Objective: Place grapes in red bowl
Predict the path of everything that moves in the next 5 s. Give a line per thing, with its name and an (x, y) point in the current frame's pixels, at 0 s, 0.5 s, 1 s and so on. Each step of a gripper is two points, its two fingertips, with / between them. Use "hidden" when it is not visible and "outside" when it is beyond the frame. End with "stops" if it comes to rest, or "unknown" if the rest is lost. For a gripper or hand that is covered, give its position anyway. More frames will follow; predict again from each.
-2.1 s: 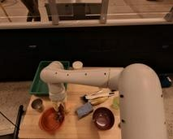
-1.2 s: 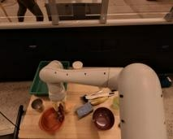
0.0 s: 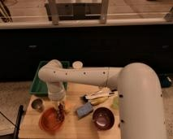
robot's right gripper: (65, 111)/(57, 112) (68, 110)/(53, 113) (70, 109)/(48, 114) stops

